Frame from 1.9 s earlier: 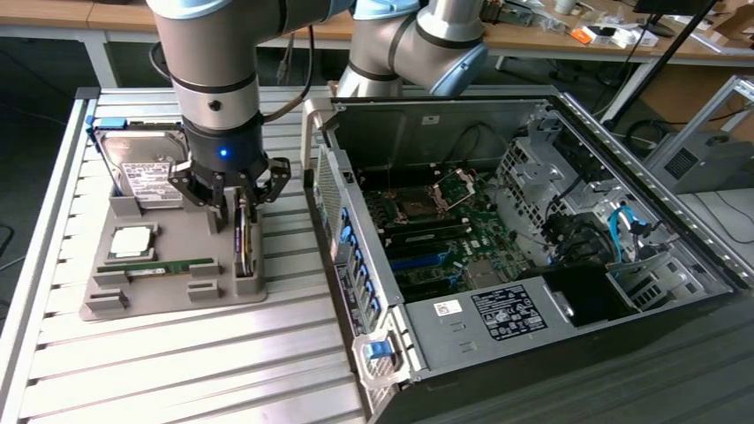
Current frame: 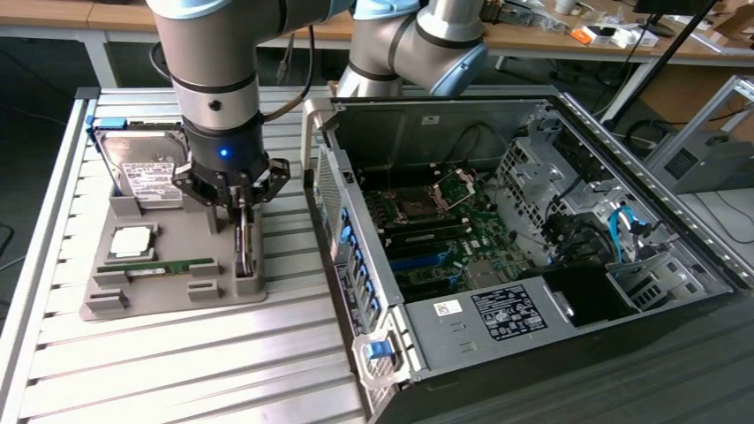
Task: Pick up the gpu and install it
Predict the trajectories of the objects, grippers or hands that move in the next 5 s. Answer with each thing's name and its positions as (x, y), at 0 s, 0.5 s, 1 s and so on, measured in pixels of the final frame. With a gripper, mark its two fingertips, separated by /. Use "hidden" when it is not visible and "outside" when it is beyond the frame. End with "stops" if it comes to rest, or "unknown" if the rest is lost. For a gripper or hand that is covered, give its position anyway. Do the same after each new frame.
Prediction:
slim graphics card: (243, 234) (243, 234) (243, 234) (242, 233) (242, 231) (241, 229) (240, 228) (239, 224) (239, 221) (238, 218) (237, 215)
gripper: (246, 217)/(232, 218) (246, 217)/(232, 218) (246, 217)/(232, 217) (245, 215)/(232, 216) (245, 214)/(232, 215) (245, 211)/(232, 212) (245, 209)/(231, 210) (244, 206)/(231, 206) (244, 202)/(230, 203) (244, 199)/(230, 200) (243, 195)/(229, 196)

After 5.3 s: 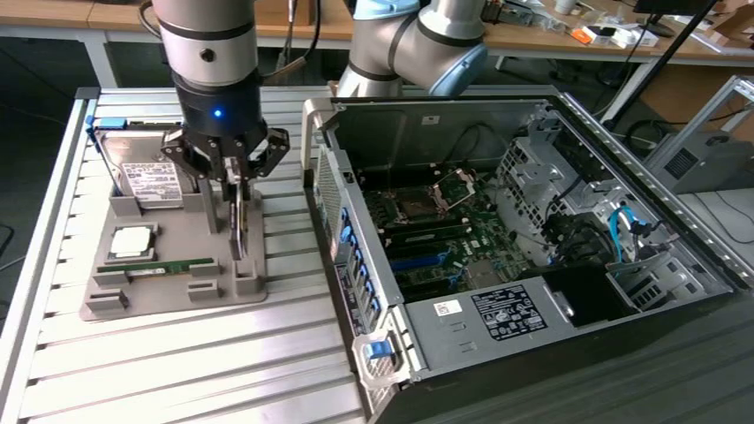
slim graphics card: (237, 212) (236, 208) (235, 204) (234, 200) (234, 196) (234, 192) (233, 188) (233, 183) (232, 178) (231, 174) (231, 168)
gripper: (243, 193)/(229, 193) (243, 190)/(228, 190) (242, 186)/(228, 186) (242, 181)/(227, 182) (242, 178)/(227, 178) (241, 174)/(226, 175) (241, 170)/(226, 170) (240, 166)/(225, 166) (240, 161)/(225, 162) (240, 157)/(224, 157) (239, 152)/(223, 152)

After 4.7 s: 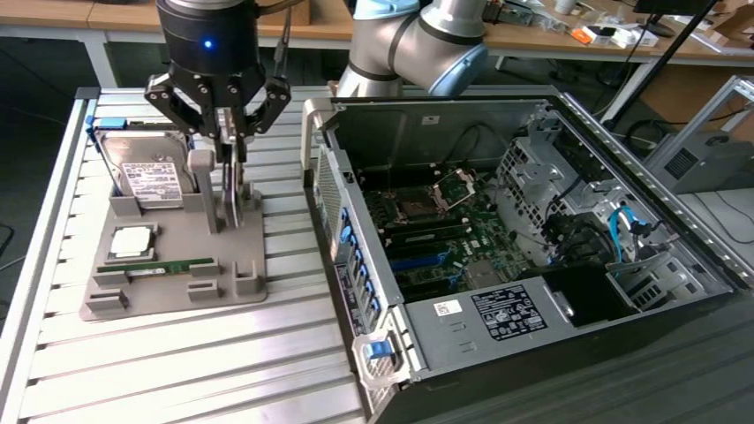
slim graphics card: (231, 172) (231, 165) (231, 159) (230, 154) (229, 148) (227, 144) (227, 139) (227, 136) (226, 133) (226, 130) (225, 127)
gripper: (239, 155)/(224, 155) (239, 150)/(223, 150) (238, 143)/(222, 143) (238, 137)/(221, 138) (237, 131)/(220, 131) (236, 126)/(220, 126) (236, 122)/(219, 122) (236, 118)/(218, 118) (235, 115)/(218, 115) (235, 112)/(218, 111) (235, 108)/(217, 108)

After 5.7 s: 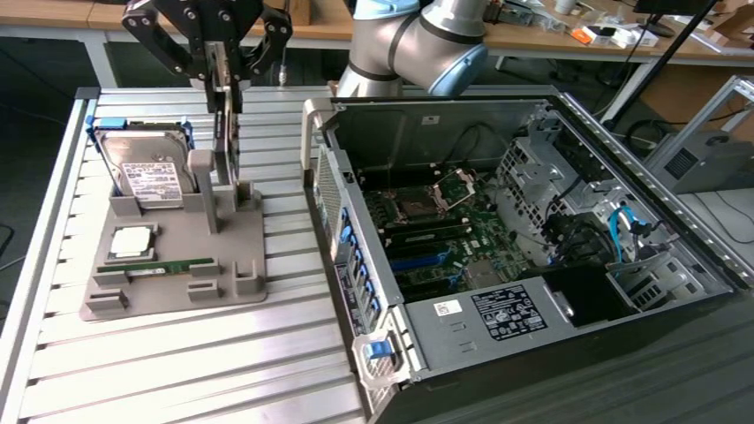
slim graphics card: (224, 122) (228, 122) (231, 122) (235, 122) (239, 122) (243, 123) (247, 123) (251, 123) (255, 123) (258, 124) (262, 125)
gripper: (234, 105)/(217, 105) (236, 105)/(218, 105) (240, 105)/(223, 105) (244, 106)/(227, 105) (247, 107)/(230, 107) (253, 107)/(235, 106) (256, 108)/(239, 107) (259, 109)/(241, 109) (262, 110)/(244, 110) (266, 111)/(248, 111) (270, 112)/(253, 112)

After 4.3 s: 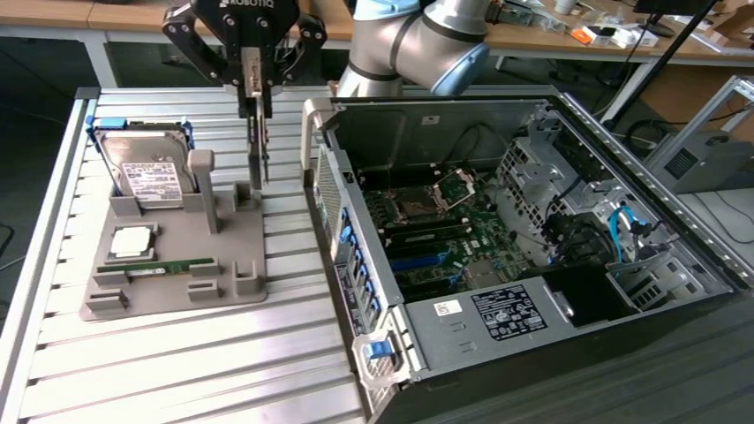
slim graphics card: (257, 124) (260, 124) (265, 125) (271, 125) (277, 125) (284, 126) (291, 126) (298, 126) (304, 126) (309, 126) (313, 126)
gripper: (264, 111)/(247, 111) (268, 112)/(251, 112) (273, 112)/(256, 112) (279, 113)/(262, 113) (284, 113)/(267, 113) (290, 113)/(273, 113) (296, 114)/(279, 114) (301, 114)/(285, 114) (308, 114)/(291, 114) (312, 114)/(295, 114) (315, 114)/(299, 114)

